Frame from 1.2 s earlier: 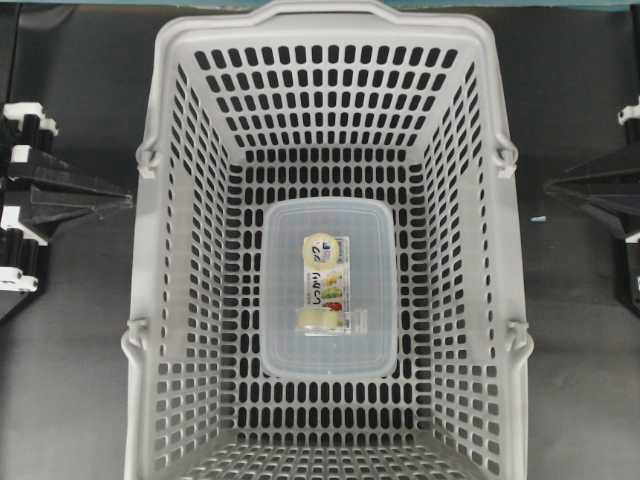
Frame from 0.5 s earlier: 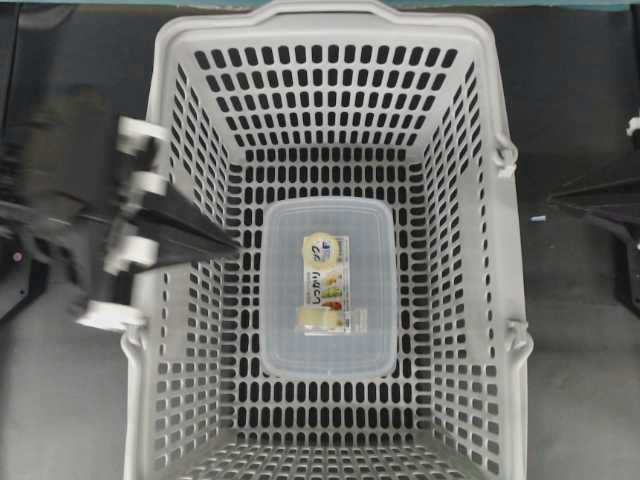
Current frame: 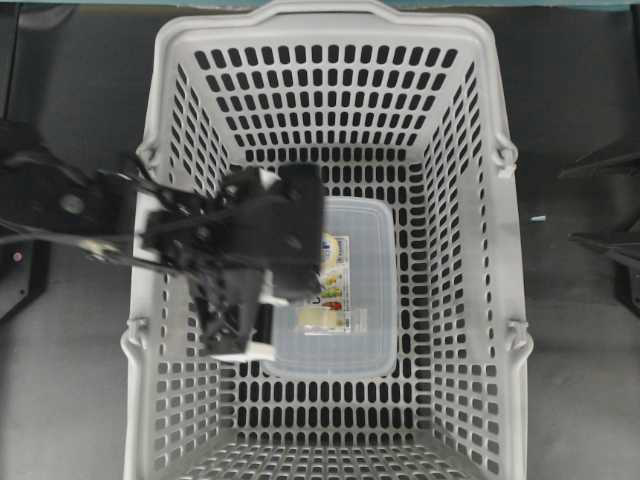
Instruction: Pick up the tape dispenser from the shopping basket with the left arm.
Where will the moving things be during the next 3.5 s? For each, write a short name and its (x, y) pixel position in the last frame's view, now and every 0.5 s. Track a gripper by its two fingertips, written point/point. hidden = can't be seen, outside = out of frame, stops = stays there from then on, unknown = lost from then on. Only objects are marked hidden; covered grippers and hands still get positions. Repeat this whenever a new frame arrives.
small clear tape dispenser with yellowish tape: (318, 319) (318, 319) (320, 315) (326, 299) (329, 283) stops
left gripper: (290, 258)/(282, 304) (315, 280)/(311, 331) (322, 293)/(319, 333) (325, 285)/(322, 311) (327, 267)/(324, 294) stops

